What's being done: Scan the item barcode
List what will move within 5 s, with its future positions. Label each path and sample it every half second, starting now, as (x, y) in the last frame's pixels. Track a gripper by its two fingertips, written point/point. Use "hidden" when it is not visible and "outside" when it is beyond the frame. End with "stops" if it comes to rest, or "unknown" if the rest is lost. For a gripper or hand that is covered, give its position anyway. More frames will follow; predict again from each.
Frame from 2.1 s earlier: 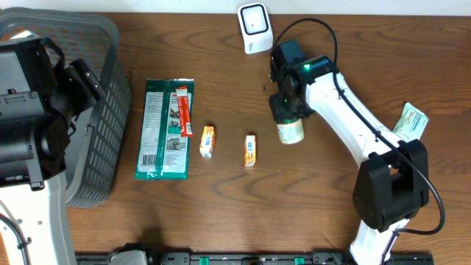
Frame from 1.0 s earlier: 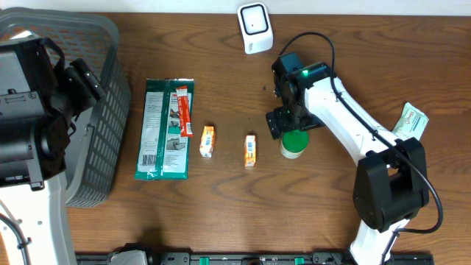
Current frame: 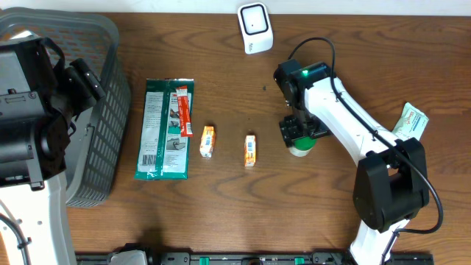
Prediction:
white jar with green lid: (302, 142) (309, 138) (316, 134) (321, 130) (321, 130) (321, 131) (321, 131) (322, 132) (322, 132) (321, 129) (316, 122)
robot's right gripper: (297, 145)/(328, 136) (316, 140)/(349, 124) (309, 126)/(347, 118) (303, 107)/(336, 124) (309, 117)/(330, 139) (313, 117)/(332, 137) (315, 119)/(333, 136) (313, 121)/(336, 133) (312, 124)/(333, 141) (312, 124)/(334, 135) (310, 124)/(333, 117)

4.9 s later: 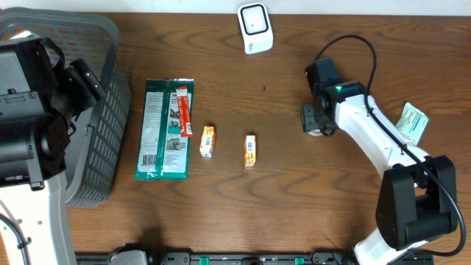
white jar with green lid: (318, 122) (311, 120) (311, 119) (311, 120) (309, 121) (305, 119) (304, 118) (304, 118) (304, 118) (303, 120) (300, 126)
robot's right gripper: (310, 123)/(334, 120) (306, 123)/(325, 110) (290, 105)/(325, 106) (305, 95)/(326, 118) (304, 94)/(328, 120) (300, 92)/(326, 114) (297, 93)/(328, 112) (291, 100)/(318, 122) (295, 105)/(316, 131) (297, 106)/(314, 129) (289, 117)/(310, 125)

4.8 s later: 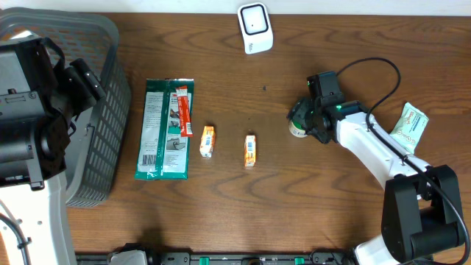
white jar with green lid: (301, 123) (298, 130) (299, 130) (299, 130) (299, 130) (299, 130) (299, 130) (299, 130) (299, 130) (299, 130) (294, 99)
robot's right gripper: (292, 113)/(311, 127) (286, 130)/(310, 130) (281, 122)/(311, 119) (285, 107)/(319, 106) (285, 115)/(318, 113) (282, 126)/(312, 123) (284, 137)/(311, 132) (284, 126)/(310, 121) (286, 131)/(308, 126) (288, 132)/(307, 128) (288, 134)/(308, 130)

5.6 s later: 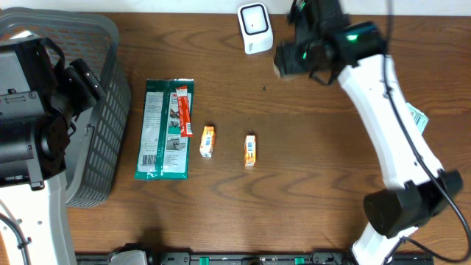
white jar with green lid: (288, 63) hidden hidden (259, 18) (295, 51) (351, 101) (390, 124) (403, 128) (408, 130) hidden hidden
mint green packet: (409, 128) (409, 128) (409, 128) (409, 128) (409, 128) (409, 128) (411, 131) (422, 132) (427, 132) stops
robot's right gripper: (277, 58)/(301, 55) outside outside (243, 7)/(263, 2) (309, 42)/(336, 35) (339, 100)/(361, 99) (380, 119)/(400, 126) (388, 116)/(420, 134) (380, 83)/(411, 103) (288, 96)/(306, 100) (228, 130)/(228, 130)

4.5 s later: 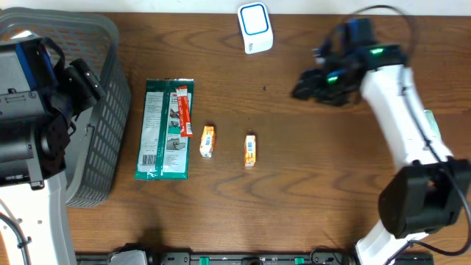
small orange and white pack: (250, 150) (250, 150) (250, 150) (260, 150) (263, 150) hidden hidden hidden hidden hidden hidden
robot's right gripper: (288, 96)/(306, 100) (228, 130)/(228, 130) (234, 142)/(235, 141) (262, 141)/(265, 140) (248, 140)/(264, 136) (244, 148)/(258, 144) (255, 151)/(264, 149) (251, 153)/(268, 147) (250, 150)/(265, 145) (250, 150)/(263, 145) (253, 152)/(263, 148)

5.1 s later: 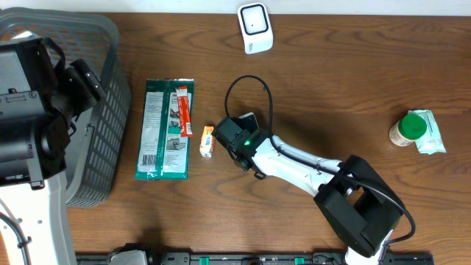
small orange and white pack: hidden hidden hidden (269, 107) (268, 47) hidden (251, 4) (251, 10) (252, 16) (271, 43) (290, 70)
robot's right gripper: (255, 151)/(263, 148) (256, 151)/(263, 148) (262, 152)/(262, 152) (262, 116)/(262, 116) (274, 41)/(274, 41) outside outside (253, 7)/(253, 7) (254, 14)/(254, 14) (259, 15)/(259, 15) (293, 69)/(293, 69)

